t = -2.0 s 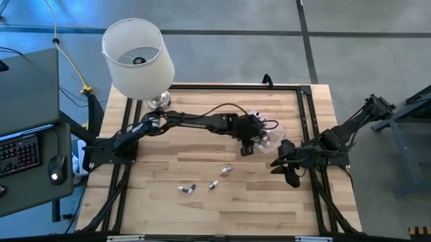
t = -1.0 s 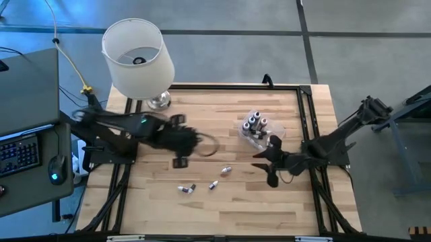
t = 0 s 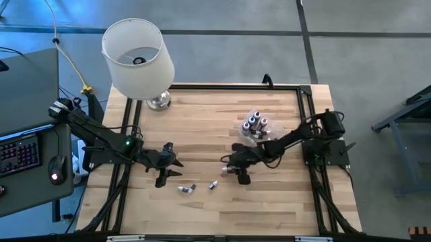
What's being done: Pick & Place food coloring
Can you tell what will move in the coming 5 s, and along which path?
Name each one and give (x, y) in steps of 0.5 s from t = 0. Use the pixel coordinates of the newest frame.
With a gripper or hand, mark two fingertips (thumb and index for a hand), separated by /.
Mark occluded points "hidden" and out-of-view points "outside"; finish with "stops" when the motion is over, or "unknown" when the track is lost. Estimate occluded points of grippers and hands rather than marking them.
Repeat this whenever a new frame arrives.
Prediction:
small food coloring bottle: (227, 169) (228, 165) (263, 137) (262, 138) (263, 139) (263, 140) (261, 142) (260, 143) (260, 143) hidden hidden
robot's right gripper: (228, 173)/(227, 167) (228, 168)/(227, 165) (263, 137)/(264, 134) (261, 139)/(262, 136) (265, 141)/(266, 137) (264, 142)/(266, 138) (246, 146)/(246, 138) (224, 180)/(222, 172) (211, 190)/(208, 183) (210, 182)/(210, 179) (254, 141)/(254, 139)

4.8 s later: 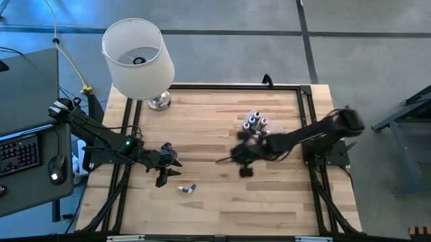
small food coloring bottle: (183, 190) (183, 190) (183, 190) (183, 190) (183, 190) (183, 190) (186, 188) (207, 169) (246, 137) (253, 138) (259, 139)
small food coloring bottle: (192, 188) (192, 188) (192, 188) (192, 188) (192, 188) (192, 188) (194, 189) (207, 192) (223, 195) (230, 196) (236, 198)
robot's left gripper: (182, 166)/(181, 174) (182, 166)/(182, 173) (181, 168)/(181, 175) (181, 177)/(179, 184) (186, 185)/(184, 192) (186, 184)/(184, 192) (186, 185)/(185, 188) (209, 165)/(208, 168) (246, 141)/(245, 144) (265, 131)/(265, 135) (257, 134)/(257, 142)
robot's right gripper: (230, 160)/(230, 156) (265, 139)/(266, 135) (255, 140)/(257, 134) (238, 156)/(238, 148) (238, 156)/(238, 149) (238, 157)/(238, 150) (243, 151)/(243, 144) (273, 147)/(274, 141) (277, 146)/(278, 140) stops

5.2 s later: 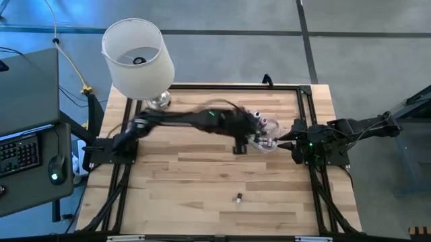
small food coloring bottle: (239, 198) (239, 198) (239, 198) (239, 198) (239, 198) (239, 198) (239, 198) hidden (262, 142) (259, 138) (258, 135)
robot's left gripper: (250, 128)/(250, 137) (210, 121)/(211, 131) (189, 150)/(189, 159) (188, 162)/(186, 171) (188, 162)/(187, 170) (189, 162)/(188, 170) (189, 163)/(187, 171) (189, 163)/(187, 171) (189, 161)/(188, 169) (188, 158)/(188, 166) (160, 126)/(160, 135)
robot's right gripper: (277, 146)/(278, 140) (274, 144)/(274, 138) (267, 146)/(267, 139) (250, 160)/(248, 152) (243, 193)/(239, 187) (242, 202)/(237, 197) (239, 201)/(235, 197) (227, 185)/(226, 182) (259, 138)/(260, 134) (260, 136)/(262, 129) (251, 129)/(252, 121)

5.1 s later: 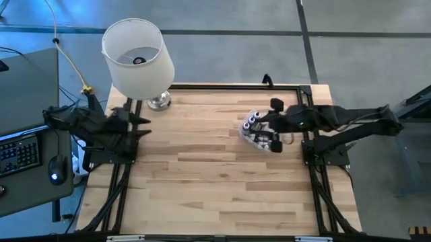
robot's left gripper: (154, 123)/(154, 132) (156, 121)/(159, 128) (164, 124)/(167, 131) (166, 127)/(169, 134) stops
robot's right gripper: (254, 130)/(254, 122) (269, 127)/(270, 120) (272, 131)/(273, 124) stops

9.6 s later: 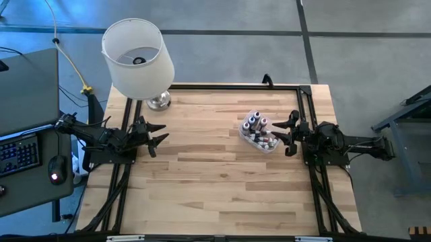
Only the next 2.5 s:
human hand: outside outside outside (32, 179)/(42, 166) (40, 175)/(47, 163) (46, 171)/(51, 160)

